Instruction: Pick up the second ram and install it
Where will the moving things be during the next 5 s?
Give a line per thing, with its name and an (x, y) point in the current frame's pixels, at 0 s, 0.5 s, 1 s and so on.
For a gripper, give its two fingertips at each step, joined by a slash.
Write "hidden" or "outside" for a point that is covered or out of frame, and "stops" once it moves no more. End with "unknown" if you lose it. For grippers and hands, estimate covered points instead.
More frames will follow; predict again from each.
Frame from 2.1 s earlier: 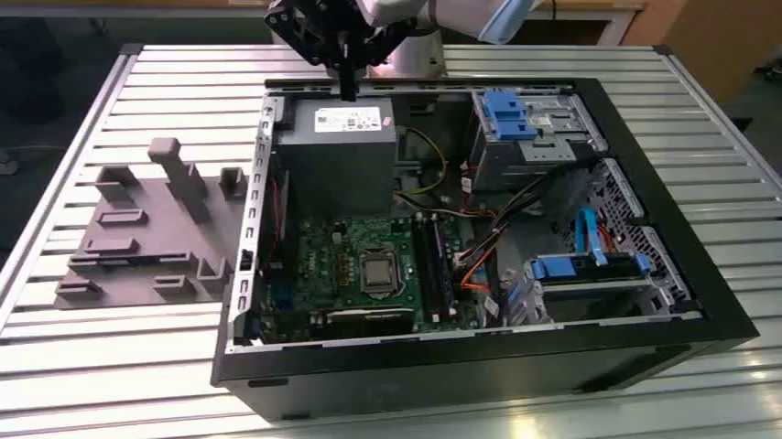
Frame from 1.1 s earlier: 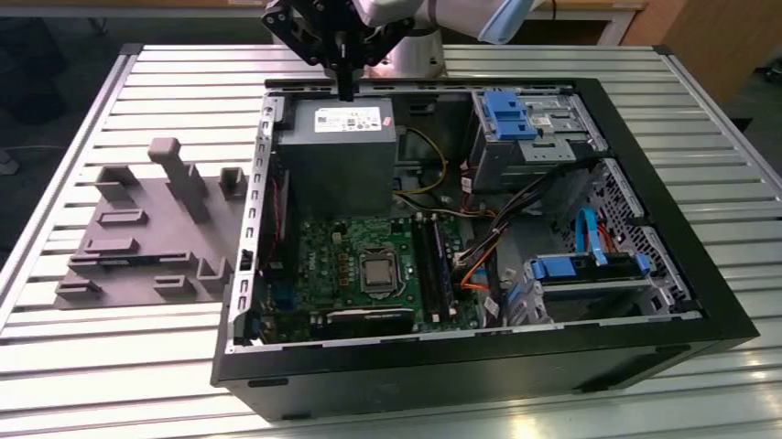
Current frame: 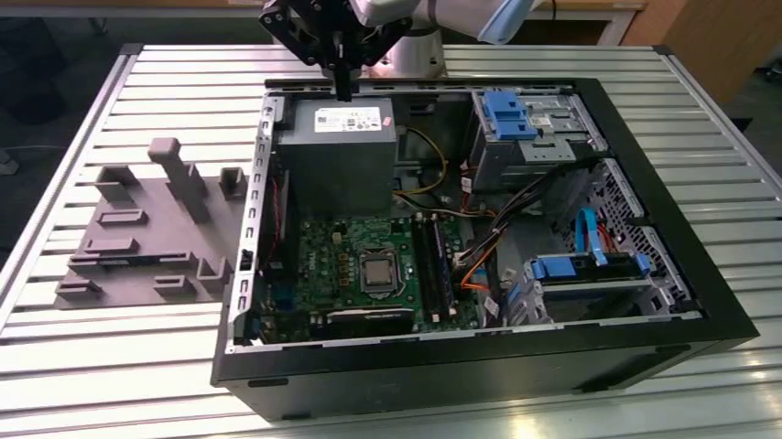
gripper: (347, 103)/(347, 103) (346, 103)/(346, 103) (345, 103)/(345, 103) (344, 103)/(344, 103) (343, 104)/(342, 104) (341, 104)/(341, 104) (340, 104)/(339, 104) (338, 104)/(337, 104) (336, 104)/(335, 104) stops

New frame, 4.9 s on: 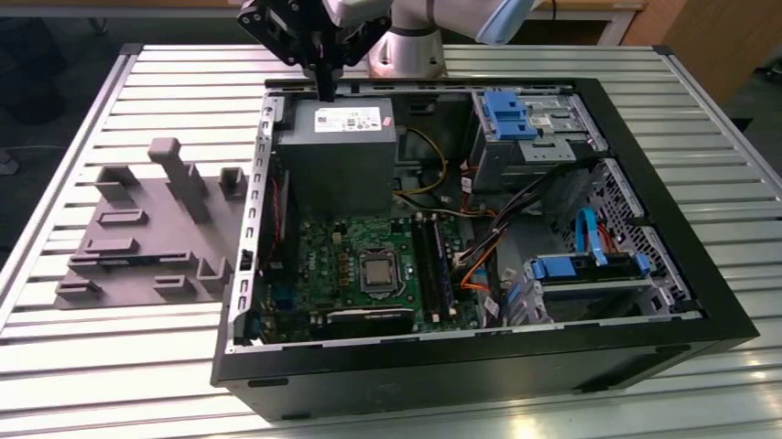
gripper: (331, 104)/(331, 104) (328, 104)/(328, 104) (325, 104)/(324, 104) (325, 104)/(324, 104) (323, 104)/(322, 104) (321, 104)/(320, 104) (318, 104)/(317, 104) (315, 104)/(314, 104) (312, 104)/(311, 104) (309, 104)/(308, 104) (305, 104)/(305, 104)

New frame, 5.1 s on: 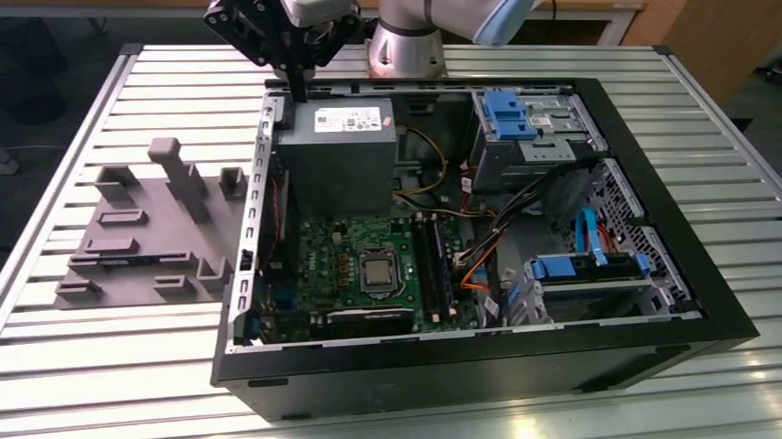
gripper: (305, 104)/(304, 104) (302, 104)/(301, 104) (298, 105)/(298, 105) (294, 105)/(294, 105) (287, 105)/(287, 105) (278, 105)/(277, 105) (270, 105)/(269, 105) (262, 105)/(261, 105) (256, 106)/(255, 106) stops

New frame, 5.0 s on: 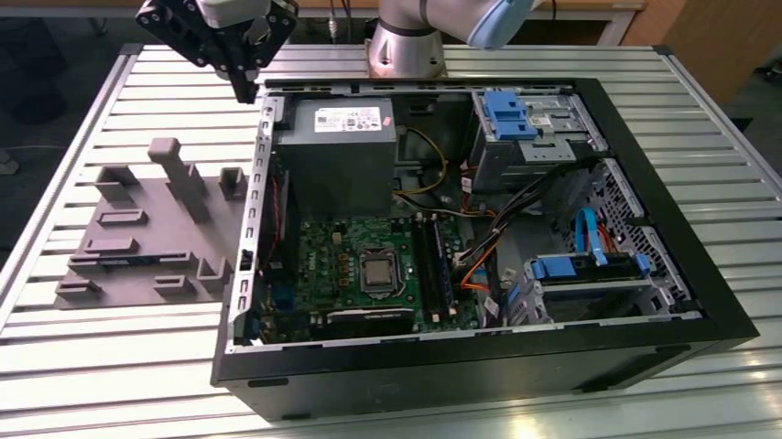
gripper: (253, 106)/(252, 106) (250, 106)/(250, 106) (246, 106)/(246, 106) (241, 106)/(241, 106) (236, 106)/(235, 106) (230, 106)/(229, 106) (224, 106)/(224, 106) (215, 106)/(214, 106) (205, 107)/(205, 107) (197, 111)/(197, 111) (190, 115)/(189, 115)

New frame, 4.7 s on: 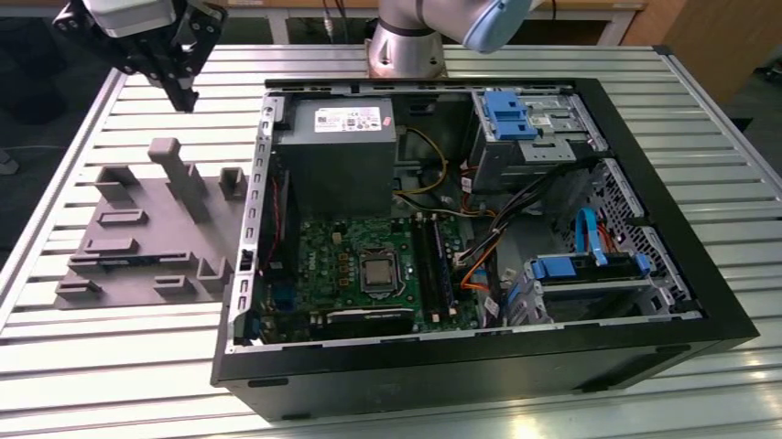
gripper: (194, 113)/(193, 113) (187, 116)/(186, 116) (180, 118)/(179, 118) (176, 119)/(176, 119) (163, 122)/(162, 122) (142, 125)/(141, 125) (138, 126)/(138, 126) (138, 126)/(138, 126) (138, 126)/(137, 126) (130, 126)/(130, 126) (121, 127)/(120, 127)

